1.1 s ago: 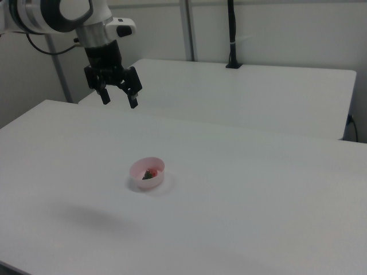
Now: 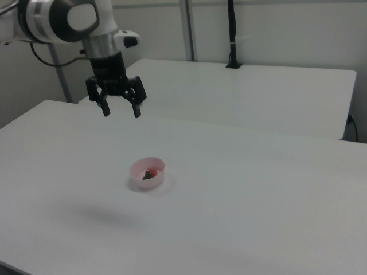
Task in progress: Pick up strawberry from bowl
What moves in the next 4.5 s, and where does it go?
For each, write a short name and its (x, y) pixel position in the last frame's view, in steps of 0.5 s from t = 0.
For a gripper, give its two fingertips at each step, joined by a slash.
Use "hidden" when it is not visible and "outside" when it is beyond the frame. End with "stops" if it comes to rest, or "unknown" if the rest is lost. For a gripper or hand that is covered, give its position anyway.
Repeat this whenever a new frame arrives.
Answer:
red strawberry: (150, 174) (150, 174) (150, 174) (150, 174) (149, 174) (149, 174) (151, 172) (162, 163) (174, 166) (187, 181)
robot gripper: (107, 115)/(137, 117) (119, 133)/(142, 137) (132, 152)/(147, 158) (140, 163)/(152, 169) (144, 168)/(155, 174) (147, 171)/(156, 175) (149, 171)/(156, 174) (160, 162)/(168, 166) (171, 165)/(183, 168) (181, 178)/(199, 180)

